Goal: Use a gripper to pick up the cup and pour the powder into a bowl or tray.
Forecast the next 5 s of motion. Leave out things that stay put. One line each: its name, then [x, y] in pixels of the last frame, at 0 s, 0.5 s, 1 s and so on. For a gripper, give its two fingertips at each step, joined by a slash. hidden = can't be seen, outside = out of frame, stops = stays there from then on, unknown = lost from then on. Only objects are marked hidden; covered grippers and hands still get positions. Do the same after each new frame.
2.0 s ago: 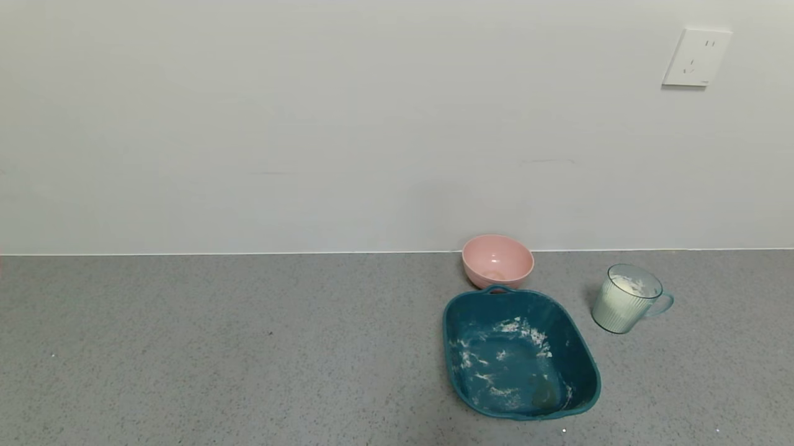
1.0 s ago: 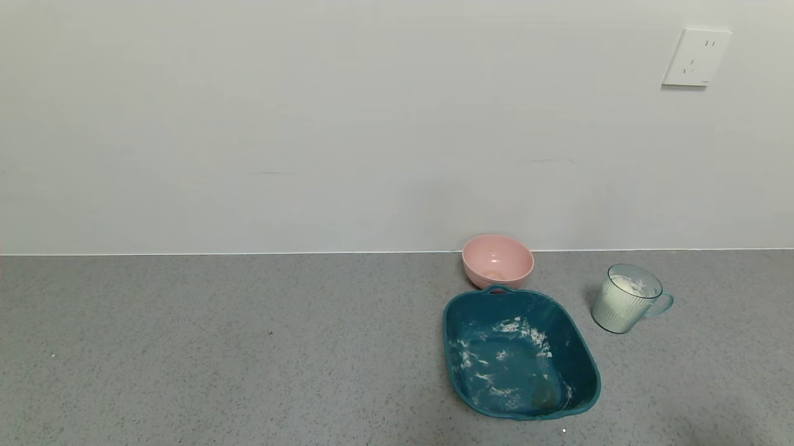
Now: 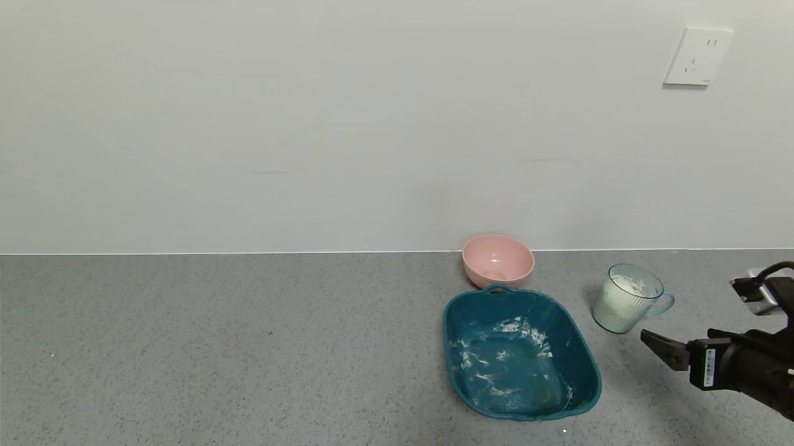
robot's right gripper: [635, 305]/[701, 303] [609, 309]/[670, 310] [596, 301]/[656, 305] [591, 291]/[650, 302] [588, 280]/[646, 292] [584, 280]/[640, 293] [583, 273]/[639, 283] [579, 272]/[633, 282] [585, 270]/[627, 277] stops

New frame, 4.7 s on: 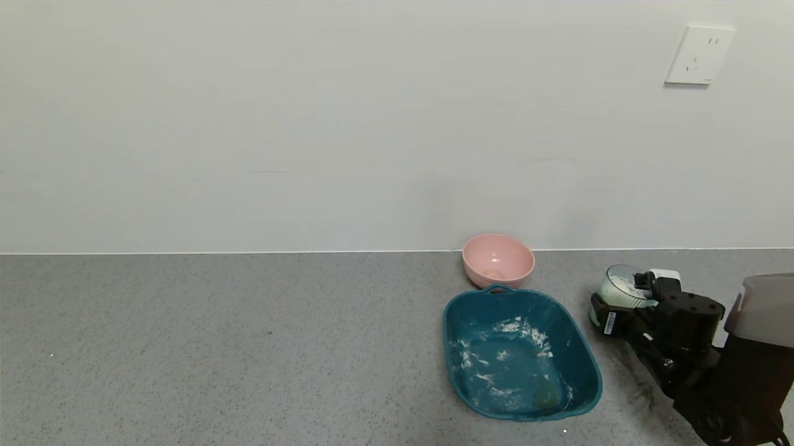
clear cup of white powder: [624, 299] [636, 296] [648, 294] [660, 287] [655, 280] [627, 296] [612, 308] [604, 302] [595, 298] [590, 300] [585, 300]
robot's right gripper: [584, 272]/[625, 278] [589, 273]/[632, 275] [603, 273]/[649, 271] [610, 270]/[655, 258] [617, 260]/[658, 231] [592, 287]/[624, 249] [585, 308]/[607, 264] [587, 309]/[602, 261] [579, 303]/[590, 255] [580, 303]/[585, 253] [579, 299]/[579, 249]

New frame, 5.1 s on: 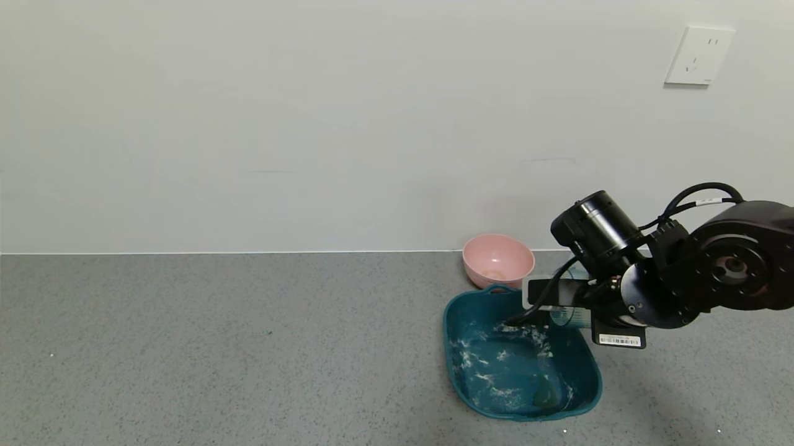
clear cup of white powder: [584, 300] [583, 299] [581, 295] [577, 297] [572, 299] [565, 304] [560, 308] [557, 311] [558, 310] [561, 316] [567, 324]
robot's right gripper: [578, 299]/[578, 248] [581, 296]/[575, 245] [583, 287]/[571, 237] [580, 283]/[565, 234] [576, 285]/[561, 236] [572, 287]/[555, 238] [571, 289]/[553, 240] [569, 290]/[551, 241] [566, 294]/[549, 245] [561, 300]/[551, 249] [546, 315]/[555, 264]

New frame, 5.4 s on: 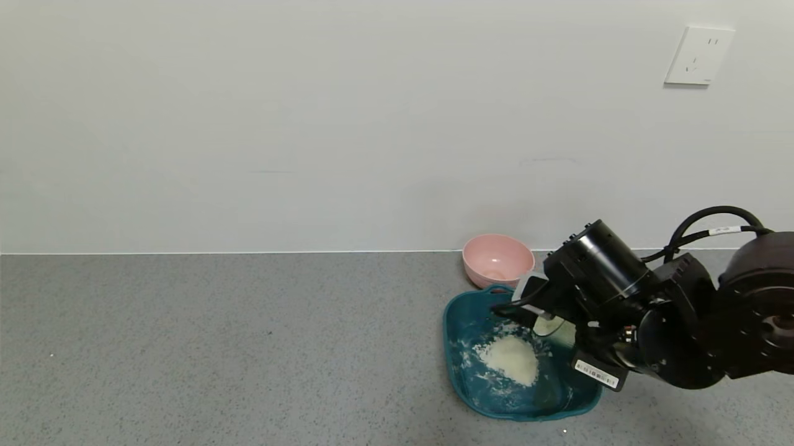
clear cup of white powder: [572, 333] [601, 322] [619, 289] [637, 255] [646, 234] [631, 248] [616, 262] [612, 268] [611, 272] stops
robot's right gripper: [552, 323]/[576, 274] [563, 311]/[607, 275] [603, 253]/[655, 239] [618, 199]/[670, 200] [603, 207]/[650, 210] [597, 219]/[639, 222] [578, 238]/[617, 241] [571, 245]/[610, 248] [568, 246]/[613, 249] [572, 253]/[620, 255] [602, 260]/[656, 257]

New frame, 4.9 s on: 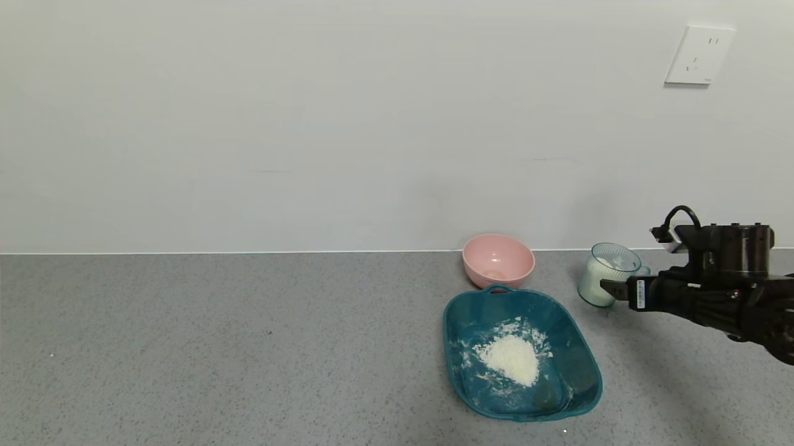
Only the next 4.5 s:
robot's right gripper: [590, 258]/[642, 257] [659, 270]/[724, 261] outside outside outside outside outside outside/[269, 75] outside outside

